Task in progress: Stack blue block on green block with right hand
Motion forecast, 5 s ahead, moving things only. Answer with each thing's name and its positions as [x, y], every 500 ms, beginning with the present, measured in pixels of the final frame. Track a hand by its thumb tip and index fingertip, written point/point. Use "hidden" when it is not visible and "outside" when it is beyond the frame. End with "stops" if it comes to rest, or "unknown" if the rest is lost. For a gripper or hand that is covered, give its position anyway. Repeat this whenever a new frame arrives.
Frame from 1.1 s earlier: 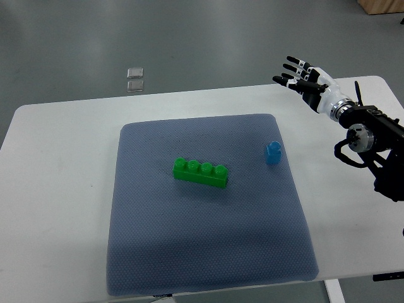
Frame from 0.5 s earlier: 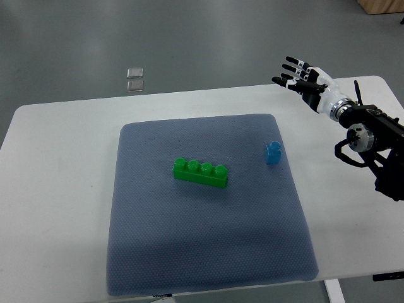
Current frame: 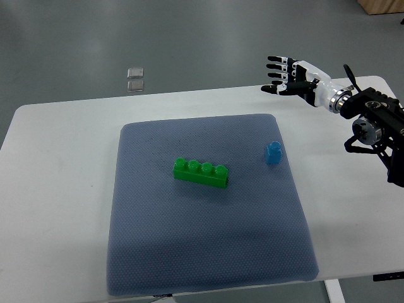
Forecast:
small blue block: [273, 153] [273, 153] [273, 153] [273, 153] [273, 153] [272, 153] [272, 152] [272, 151] [266, 138] [225, 131] [200, 153]
white and black robot hand: [262, 88]/[268, 58] [271, 132]/[256, 95] [287, 156]/[263, 125] [286, 158]/[264, 131] [281, 160]/[261, 139] [280, 158]/[262, 141] [279, 155]/[264, 143] [279, 155]/[266, 143] [272, 141]/[259, 130] [234, 133]/[217, 126] [210, 154]/[190, 149]

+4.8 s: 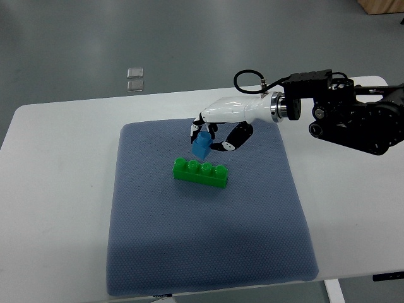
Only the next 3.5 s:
small blue block: [202, 145] [199, 161] [203, 162] [208, 166] [207, 169] [210, 165] stops
white and black robot hand: [211, 146]/[192, 141] [208, 160]/[189, 157] [212, 162]/[193, 159] [217, 165]/[198, 163] [217, 168]/[198, 165] [221, 164]/[201, 161] [230, 140]/[215, 122] [240, 110]/[232, 74]

